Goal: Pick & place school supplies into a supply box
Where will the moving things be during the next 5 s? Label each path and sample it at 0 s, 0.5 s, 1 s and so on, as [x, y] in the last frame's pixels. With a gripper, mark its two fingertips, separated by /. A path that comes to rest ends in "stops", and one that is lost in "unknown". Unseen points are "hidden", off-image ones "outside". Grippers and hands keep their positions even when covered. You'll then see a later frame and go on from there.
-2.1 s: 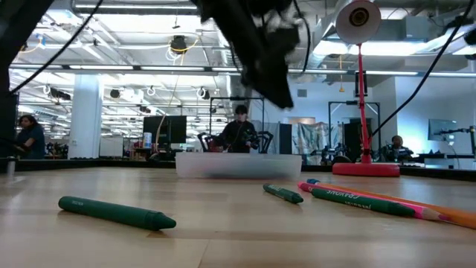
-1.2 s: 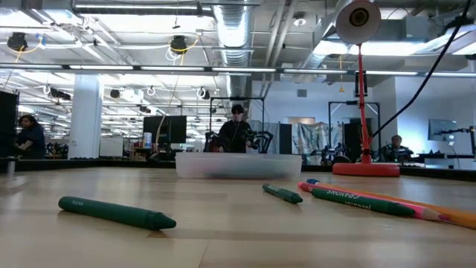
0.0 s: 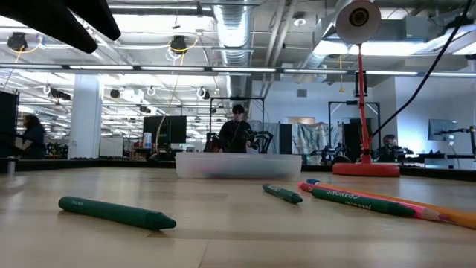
robot's left gripper: [118, 38]/[97, 50] [119, 37]/[99, 48] [124, 33]/[106, 45] [123, 33]/[105, 45] [123, 33]/[105, 45] [123, 33]/[104, 45] [125, 33]/[106, 45] [125, 32]/[107, 45] [149, 2]/[135, 17] outside/[162, 0] [168, 31]/[161, 40]
robot's right gripper: outside outside outside outside outside outside outside outside outside [445, 101]/[445, 101] [401, 113]/[401, 113]

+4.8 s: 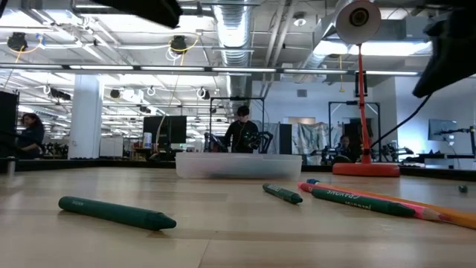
green crayon: [463, 189] [464, 189] [475, 190] [472, 189] [472, 189] [472, 189] [472, 189] [472, 189] [472, 189] [461, 188] [457, 188]
robot's left gripper: [179, 14]/[175, 24] [144, 37]/[135, 47] [139, 40]/[132, 50] [147, 55]/[139, 66] [157, 69]/[154, 79] [156, 70]/[151, 80] [154, 71]/[149, 82] [157, 69]/[151, 80] stops
robot's right gripper: [415, 95]/[415, 95] [399, 146]/[399, 146] [403, 148]/[403, 148] [405, 148]/[405, 148] [411, 128]/[411, 128] [435, 157]/[421, 152] [441, 153]/[424, 149] outside/[460, 133] outside/[466, 168] outside/[458, 177] outside/[461, 189]

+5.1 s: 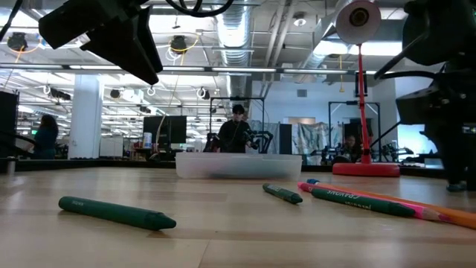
robot's left gripper: [159, 71]/[154, 81] [156, 74]/[150, 85] [153, 77]/[146, 87] [151, 78]/[144, 88] stops
robot's right gripper: outside/[464, 190] outside outside outside/[475, 193] outside/[473, 193] outside/[473, 193] outside/[473, 193] outside outside outside [469, 187]/[468, 187]

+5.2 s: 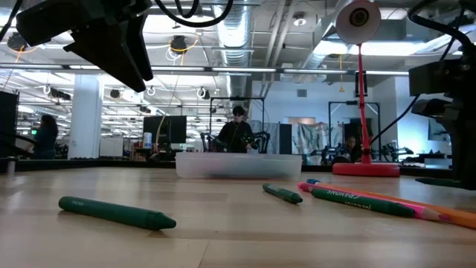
green crayon: [454, 184] [452, 183] [450, 182] [386, 150] [295, 131] [261, 145] [259, 168] [258, 173] stops
robot's left gripper: [149, 79]/[142, 89] [149, 82]/[141, 93] [147, 83]/[139, 94] [135, 83]/[126, 94] [119, 57]/[109, 70] [89, 69]/[77, 84] [84, 69]/[73, 83] [94, 49]/[86, 60] [147, 4]/[150, 22] [164, 49]/[165, 66] [164, 74]/[157, 92]
robot's right gripper: [468, 187]/[467, 187] [465, 186]/[465, 186] [465, 186]/[464, 186] [413, 159]/[413, 159] [279, 113]/[279, 113] [263, 144]/[263, 144] [266, 147]/[267, 144] [255, 94]/[254, 93] [301, 8]/[298, 10] outside outside

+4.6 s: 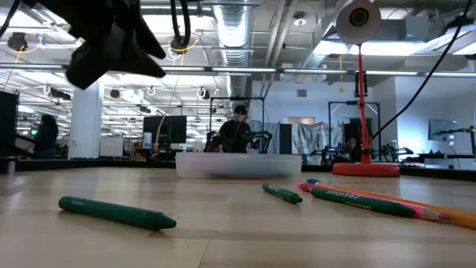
robot's left gripper: [162, 56]/[161, 74] [167, 71]/[159, 89] [170, 82]/[153, 96] [163, 93]/[136, 103] [157, 126]/[112, 130] [153, 139]/[106, 143] [156, 135]/[108, 138] [163, 134]/[119, 138] [150, 127]/[100, 126] [140, 108]/[82, 106] [141, 160]/[81, 175]

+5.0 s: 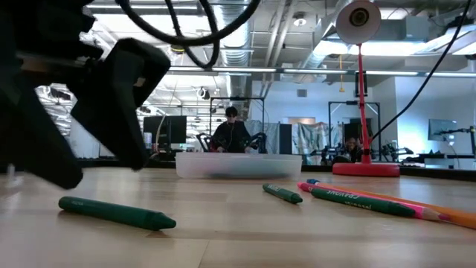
green crayon: [118, 213] [118, 213] [121, 212] [125, 209] [127, 207] [138, 204] [170, 187] [199, 159] [218, 138] [226, 136] [228, 160]
robot's left gripper: [141, 160]/[81, 175] [144, 203]/[92, 224] [129, 225]/[104, 234] [105, 239]/[97, 241] [103, 240]/[93, 244] [114, 236]/[111, 237] [173, 192]/[173, 192] [194, 171]/[194, 171] [223, 120]/[223, 120] [229, 136]/[229, 137] [227, 138]/[227, 141]
robot's right gripper: outside outside outside outside outside outside outside [424, 42]/[406, 48] [414, 81]/[401, 83] [414, 78]/[401, 81] [413, 77]/[401, 80]

